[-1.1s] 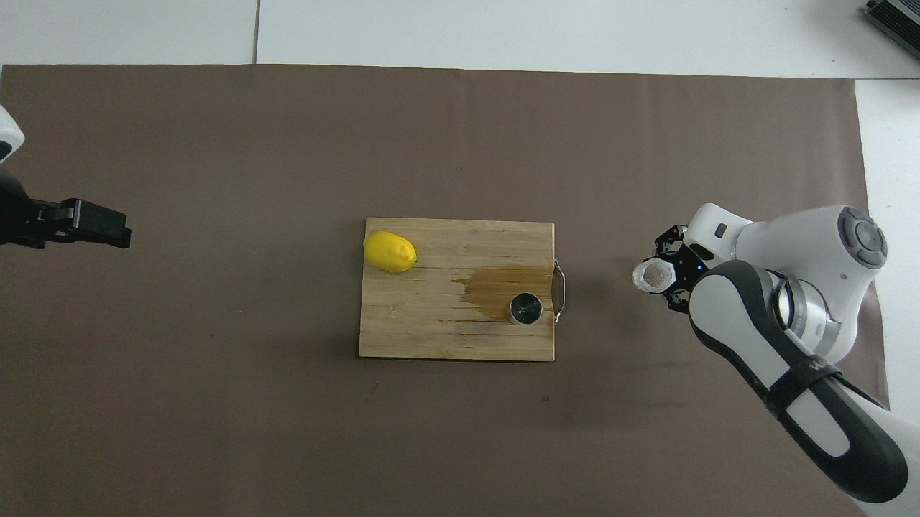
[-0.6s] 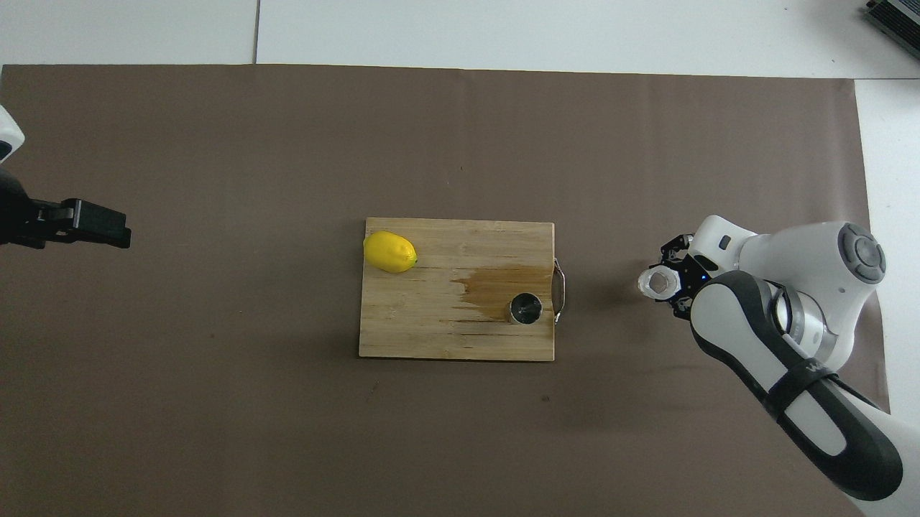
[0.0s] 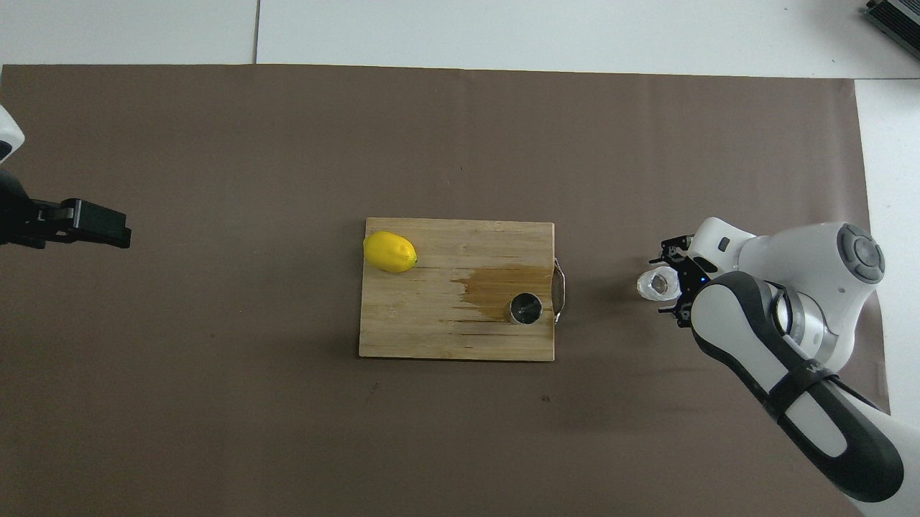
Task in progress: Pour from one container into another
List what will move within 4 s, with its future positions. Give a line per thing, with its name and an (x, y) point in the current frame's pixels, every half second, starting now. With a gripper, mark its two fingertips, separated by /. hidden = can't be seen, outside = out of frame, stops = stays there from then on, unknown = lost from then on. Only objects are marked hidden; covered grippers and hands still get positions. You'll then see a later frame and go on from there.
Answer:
robot's right gripper: (655, 263)/(665, 307) (664, 263)/(673, 316) (700, 237)/(694, 298) (755, 226)/(718, 285) (795, 195)/(727, 228) (803, 230)/(727, 236) (807, 231)/(730, 235) (829, 237)/(752, 233) (849, 247)/(771, 240)

